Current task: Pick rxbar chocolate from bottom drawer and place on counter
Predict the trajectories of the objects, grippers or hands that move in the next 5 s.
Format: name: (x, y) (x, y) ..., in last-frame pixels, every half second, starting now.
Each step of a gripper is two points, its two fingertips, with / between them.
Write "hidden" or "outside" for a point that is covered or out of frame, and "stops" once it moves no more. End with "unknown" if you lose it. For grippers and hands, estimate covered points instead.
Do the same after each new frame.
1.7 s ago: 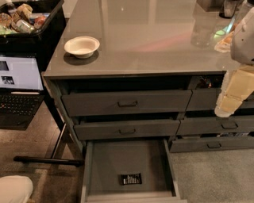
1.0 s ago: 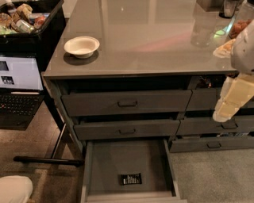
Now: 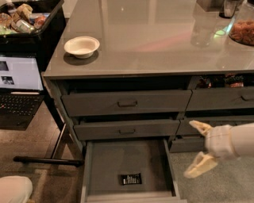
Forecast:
robot gripper: (190, 123)/(185, 175) (182, 127)/(172, 174) (179, 129)/(167, 174) (174, 131)/(163, 176) (162, 138)/(152, 179) (149, 141)/(140, 178) (136, 149)/(131, 183) (126, 159)/(125, 191) (124, 161)/(125, 192) (125, 161)/(126, 193) (129, 161)/(130, 193)

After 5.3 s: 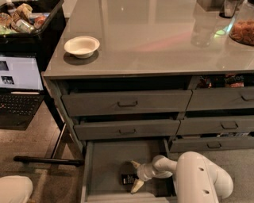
black chocolate rxbar: (131, 179) (131, 179) (131, 179) (134, 177) (140, 177) (151, 170) (166, 161) (176, 148) (179, 144) (181, 139) (185, 128)
robot gripper: (132, 161)/(132, 193) (131, 165)/(132, 191) (131, 169)/(131, 186) (133, 171)/(133, 183) (139, 170)/(139, 182) (148, 164)/(149, 176) (162, 153)/(163, 167) (172, 140)/(173, 155) (174, 136)/(176, 151) (177, 131)/(179, 148) (180, 119)/(182, 137)

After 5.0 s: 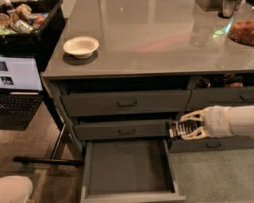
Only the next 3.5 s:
black chocolate rxbar: (185, 128) (180, 114) (181, 109) (176, 83) (173, 58) (166, 44) (160, 41) (161, 48)
robot gripper: (180, 119)/(182, 137) (177, 104)/(178, 123) (177, 100)/(178, 118) (175, 75)/(172, 92) (176, 49)/(169, 65) (169, 36)/(161, 49) (163, 34)/(156, 46) (164, 41)/(157, 51)

